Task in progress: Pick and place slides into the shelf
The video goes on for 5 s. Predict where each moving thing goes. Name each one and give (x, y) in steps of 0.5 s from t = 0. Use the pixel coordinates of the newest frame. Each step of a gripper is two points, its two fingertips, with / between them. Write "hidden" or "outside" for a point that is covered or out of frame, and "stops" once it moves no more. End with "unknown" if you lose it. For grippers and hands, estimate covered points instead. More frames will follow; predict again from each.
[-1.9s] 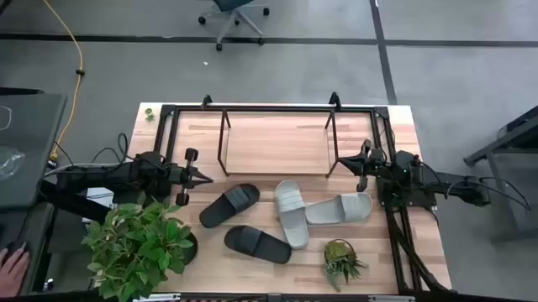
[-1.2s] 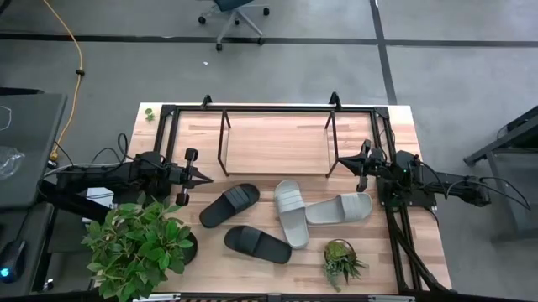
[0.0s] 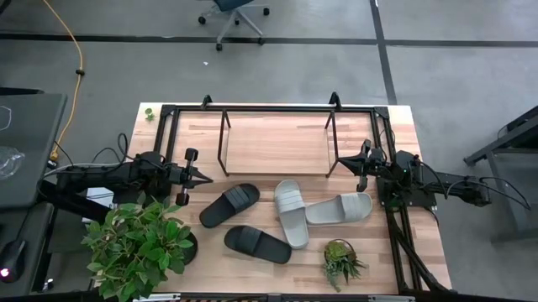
robot's left gripper: (213, 182)/(213, 182) (213, 182)/(213, 182) (213, 182)/(213, 182) (213, 179)/(213, 179) (213, 179)/(213, 179) (213, 179)/(213, 179) (213, 182)/(213, 182) (211, 187)/(211, 187) (209, 192)/(209, 192) stops
robot's right gripper: (337, 159)/(337, 159) (337, 160)/(337, 160) (338, 159)/(338, 159) (348, 149)/(348, 149) (366, 165)/(366, 165) (359, 190)/(359, 190) (335, 204)/(335, 204) (317, 207)/(317, 207) (297, 215)/(297, 214) (295, 217)/(296, 207) (293, 212)/(294, 202)

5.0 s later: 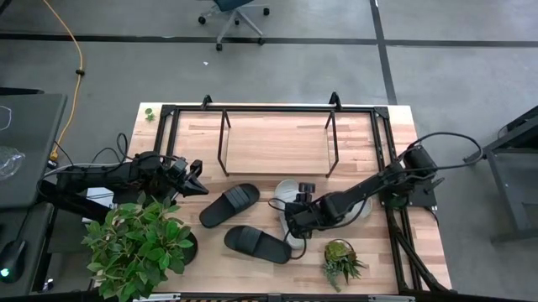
light gray slide sandal: (291, 214) (290, 213) (287, 210) (285, 208) (284, 211) (281, 213) (273, 206) (261, 187) (252, 167) (247, 156) (245, 152)
robot's right gripper: (293, 212)/(294, 202) (291, 217)/(291, 208) (285, 207)/(286, 198) (285, 200)/(286, 191) (285, 198)/(285, 198) (282, 201)/(282, 201) (272, 190)/(272, 190) (261, 172)/(261, 172) (251, 150)/(251, 150) (246, 144)/(246, 144) (244, 135)/(244, 135)

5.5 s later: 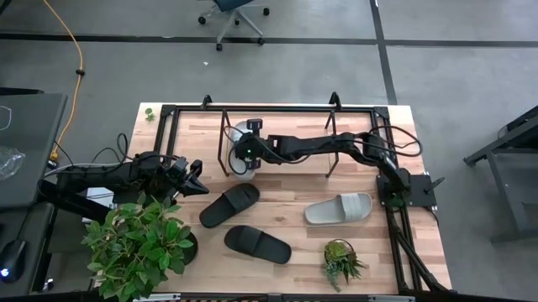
robot's left gripper: (208, 193)/(208, 193) (208, 193)/(208, 193) (208, 193)/(208, 193) (208, 193)/(208, 193) (208, 193)/(208, 193) (208, 193)/(208, 193) (208, 193)/(208, 193) (208, 179)/(208, 179) (238, 183)/(238, 183) (254, 189)/(254, 189) (250, 203)/(250, 203)
robot's right gripper: (243, 138)/(243, 138) (239, 140)/(239, 138) (239, 141)/(240, 135) (240, 144)/(241, 135) (239, 147)/(241, 136) (251, 142)/(255, 131) (288, 168)/(294, 162) (313, 185)/(320, 179) (328, 202)/(335, 195) (347, 219)/(353, 214) (339, 231)/(345, 226)

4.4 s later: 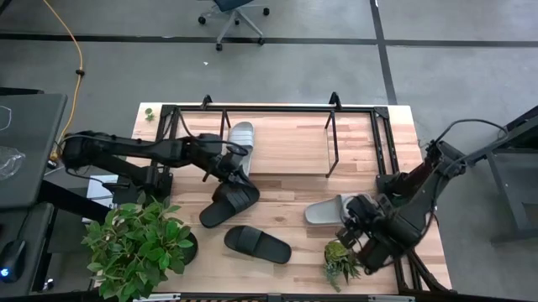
light gray slide sandal: (339, 209) (339, 209) (339, 209) (339, 209) (339, 209) (339, 209) (339, 209) (338, 209) (326, 212) (303, 217) (286, 206)
robot's left gripper: (254, 188)/(254, 188) (251, 202)/(251, 202) (250, 201)/(250, 201) (245, 207)/(245, 207) (241, 208)/(241, 208) (234, 211)/(234, 211) (229, 212)/(229, 212) (226, 212)/(226, 212) (224, 213)/(224, 213) (222, 210)/(222, 210) (224, 207)/(224, 207)
robot's right gripper: (345, 218)/(352, 212) (341, 229)/(347, 223) (345, 226)/(353, 222) (333, 209)/(341, 207) (338, 214)/(346, 211) (341, 209)/(349, 206) (345, 209)/(352, 206) (350, 207)/(352, 206) (341, 208)/(341, 208) (314, 206)/(314, 206) (290, 191)/(290, 191)

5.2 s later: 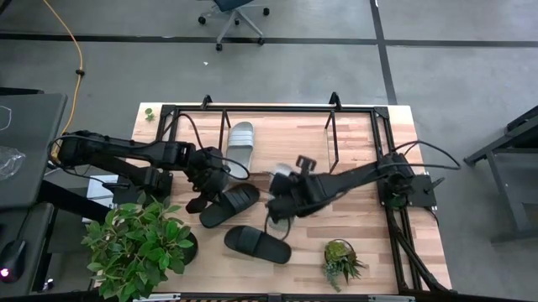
light gray slide sandal: (282, 197) (275, 178) (268, 159) (265, 152) stops
robot's left gripper: (224, 207)/(224, 207) (217, 193)/(217, 193) (208, 184)/(208, 184) stops
robot's right gripper: (288, 177)/(288, 177) (271, 154)/(271, 154) (269, 137)/(269, 137) (268, 134)/(268, 134) (266, 137)/(266, 137) (265, 136)/(265, 136) (263, 140)/(264, 139) (261, 144)/(263, 138) (261, 145)/(263, 139) (257, 143)/(259, 137) (257, 152)/(260, 146)

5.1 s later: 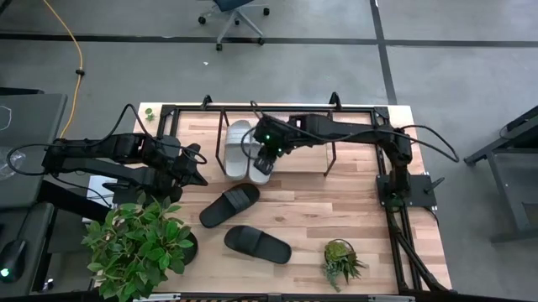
robot's right gripper: (259, 157)/(262, 152) (261, 192)/(265, 186) (258, 215)/(264, 213) (262, 212)/(268, 212) (247, 231)/(251, 233) (245, 249)/(250, 252) (252, 245)/(257, 248) (249, 245)/(255, 247) (247, 246)/(253, 248) (247, 238)/(253, 241) (249, 238)/(250, 238)

